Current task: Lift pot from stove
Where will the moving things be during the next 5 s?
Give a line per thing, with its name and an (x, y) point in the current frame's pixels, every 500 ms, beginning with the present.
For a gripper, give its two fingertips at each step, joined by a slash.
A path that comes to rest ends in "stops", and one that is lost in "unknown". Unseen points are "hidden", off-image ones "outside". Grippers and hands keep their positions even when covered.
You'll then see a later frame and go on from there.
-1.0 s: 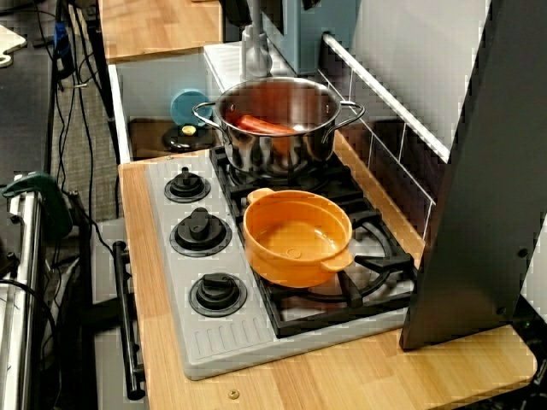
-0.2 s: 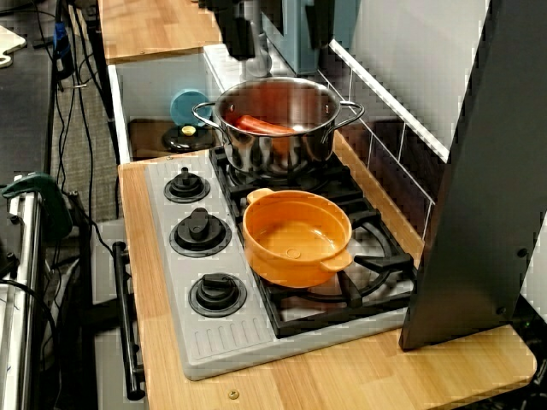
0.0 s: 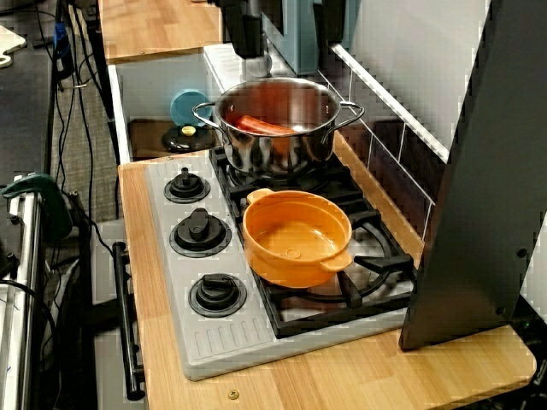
black robot gripper: (250, 55)/(331, 43) (198, 111)/(282, 101) (200, 128)/(268, 109) (184, 176)/(251, 148) (183, 253)/(249, 205) (198, 283)/(268, 231) (205, 243)/(277, 203) (214, 226)/(280, 185) (221, 232)/(279, 193) (236, 242)/(289, 202) (243, 253)/(293, 214)

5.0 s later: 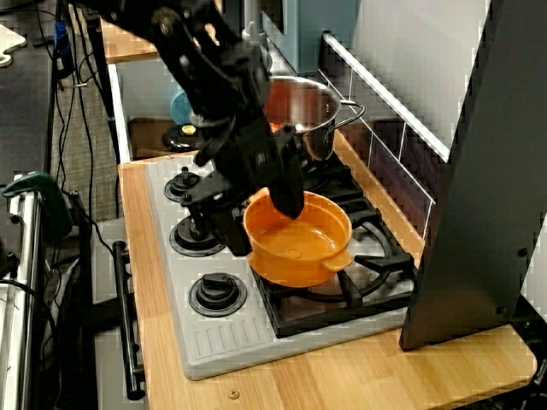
orange pot: (297, 237) (297, 237) (297, 237) (297, 237) (297, 236) (294, 237) (299, 224) (307, 210) (314, 197) (321, 178) (327, 155)
black robot gripper: (243, 253)/(293, 214) (240, 264)/(290, 229) (236, 275)/(287, 240) (237, 281)/(282, 249) (253, 271)/(272, 253) (250, 271)/(268, 253) (253, 255)/(271, 237) (259, 240)/(277, 221) (266, 225)/(284, 205) (271, 204)/(289, 182) (276, 179)/(294, 156)

